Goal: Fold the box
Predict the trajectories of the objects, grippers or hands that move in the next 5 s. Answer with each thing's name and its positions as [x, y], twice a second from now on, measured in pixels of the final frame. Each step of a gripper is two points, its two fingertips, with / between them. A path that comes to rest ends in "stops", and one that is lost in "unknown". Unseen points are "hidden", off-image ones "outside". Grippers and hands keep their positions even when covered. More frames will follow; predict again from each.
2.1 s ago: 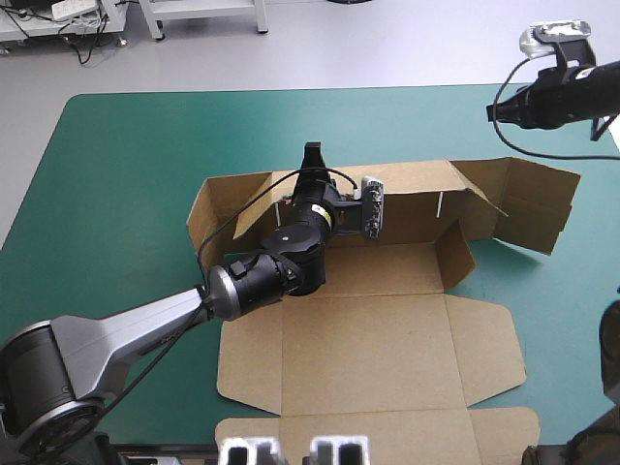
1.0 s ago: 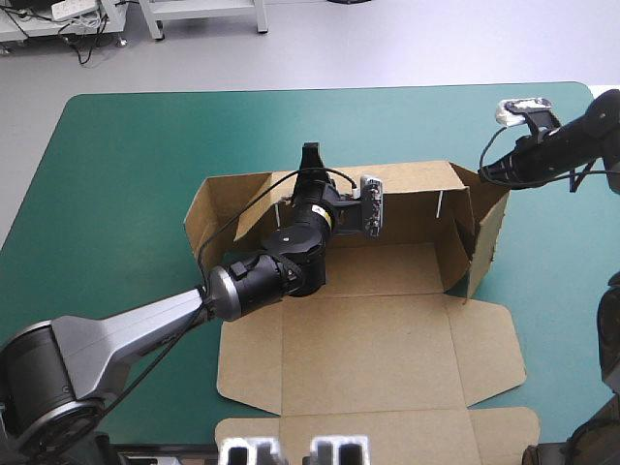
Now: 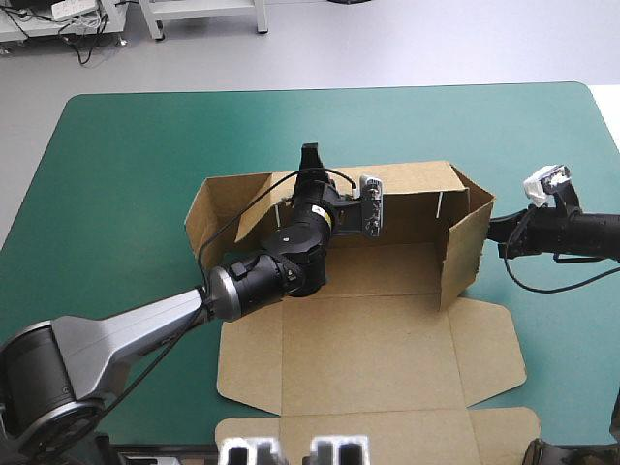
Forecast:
brown cardboard box: [363, 309] [362, 309] [362, 309] [361, 309] [363, 306] [365, 303] [366, 300] [367, 301] [366, 297] [365, 294] [366, 299]
left gripper: [309, 184]/[309, 192] [309, 184]/[309, 192] [309, 184]/[309, 192] [309, 184]/[309, 192] [311, 184]/[311, 193] [314, 185]/[314, 194] [316, 185]/[316, 195] [349, 170]/[343, 217] [280, 128]/[295, 178] [145, 114]/[196, 141] [91, 142]/[150, 150]
right gripper: [483, 228]/[483, 233] [474, 240]/[474, 246] [472, 240]/[472, 246] [444, 240]/[445, 246] [441, 229]/[442, 235] [438, 218]/[439, 224] [435, 206]/[437, 213] [435, 207]/[437, 213] [430, 196]/[434, 203] [426, 179]/[433, 185] [424, 176]/[433, 181]

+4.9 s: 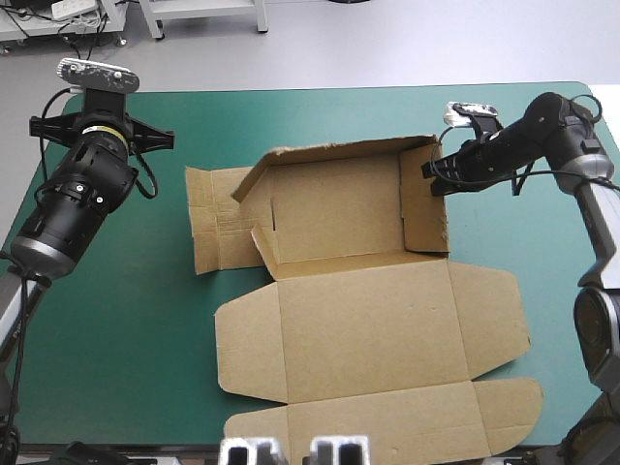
brown cardboard box: [366, 298] [366, 300] [366, 300] [366, 300] [366, 300] [366, 300] [362, 296] [337, 245] [355, 205] [360, 203] [356, 200]
left gripper: [87, 139]/[147, 145] [103, 154]/[158, 166] [102, 160]/[156, 175] [99, 168]/[153, 184] [100, 171]/[154, 187] [101, 173]/[154, 190] [99, 171]/[149, 187] [83, 158]/[109, 165] [97, 136]/[110, 132] [98, 91]/[111, 85] [103, 92]/[115, 88]
right gripper: [425, 172]/[434, 178] [421, 185]/[432, 187] [427, 159]/[447, 163] [440, 126]/[464, 135] [431, 163]/[454, 167] [423, 200]/[445, 198] [418, 201]/[429, 200] [428, 155]/[437, 159] [468, 110]/[479, 117] [484, 110]/[494, 117] [486, 111]/[496, 118]

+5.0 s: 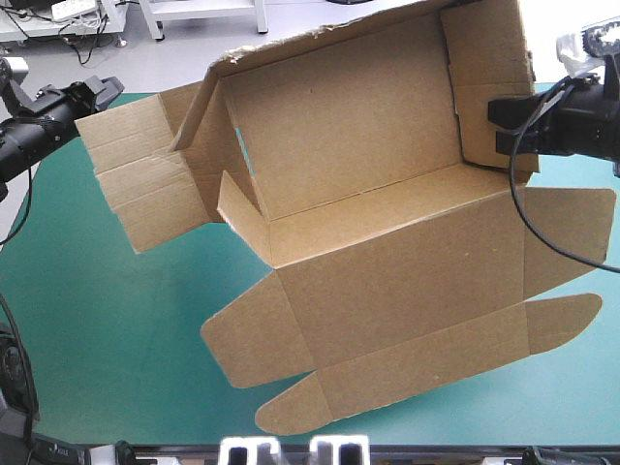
brown cardboard box: [358, 201] [321, 194] [315, 182] [327, 179] [360, 191] [360, 195] [361, 195] [346, 198] [339, 208] [349, 241] [349, 290]
left gripper: [102, 91]/[114, 86] [121, 113]/[126, 117] [136, 116]/[138, 121] [154, 121]/[156, 126] [204, 128]/[205, 134] [229, 130]/[230, 136] [243, 139]/[243, 145] [231, 145]/[228, 152] [221, 147]/[216, 155] [231, 166]/[224, 172] [245, 204]/[237, 206]
right gripper: [487, 111]/[497, 118] [467, 103]/[478, 111] [461, 95]/[471, 102] [454, 90]/[464, 96] [441, 91]/[451, 98] [435, 95]/[445, 101] [433, 98]/[442, 104] [413, 108]/[422, 114] [400, 120]/[409, 125] [405, 148]/[414, 151] [400, 189]/[409, 189]

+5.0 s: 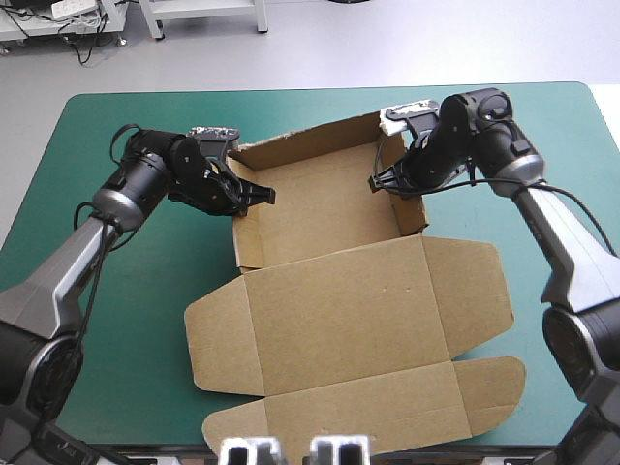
brown cardboard box: [349, 294] [336, 302] [329, 297] [333, 295] [335, 292] [335, 289] [335, 289] [344, 287] [371, 275] [494, 257] [503, 272]
left gripper: [246, 207]/[238, 209] [244, 216]/[236, 217] [246, 205]/[236, 206] [262, 208]/[230, 206] [264, 195]/[225, 192] [251, 158]/[215, 159] [215, 99]/[194, 122] [183, 189]/[162, 210] [155, 264]/[134, 283] stops
right gripper: [399, 193]/[408, 192] [385, 209]/[394, 207] [380, 211]/[389, 209] [379, 200]/[399, 196] [379, 190]/[403, 183] [368, 170]/[394, 170] [373, 144]/[402, 151] [384, 160]/[401, 162] [411, 162]/[419, 160] [580, 167]/[589, 167] [590, 199]/[600, 198]

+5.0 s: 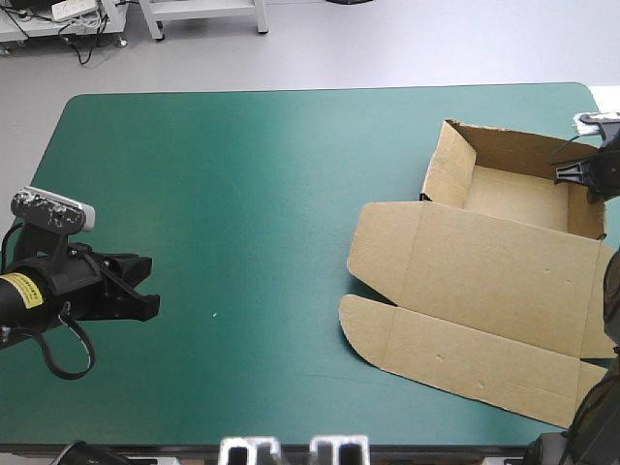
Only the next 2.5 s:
left gripper: [151, 262]/[132, 283] [147, 260]/[128, 281] [139, 267]/[114, 284] [131, 288]/[91, 295] [137, 318]/[89, 320] [154, 354]/[101, 355]
right gripper: [590, 200]/[600, 199] [593, 199]/[612, 199] [585, 209]/[610, 210] [549, 249]/[585, 250] [522, 297]/[568, 294] [504, 352]/[556, 342]

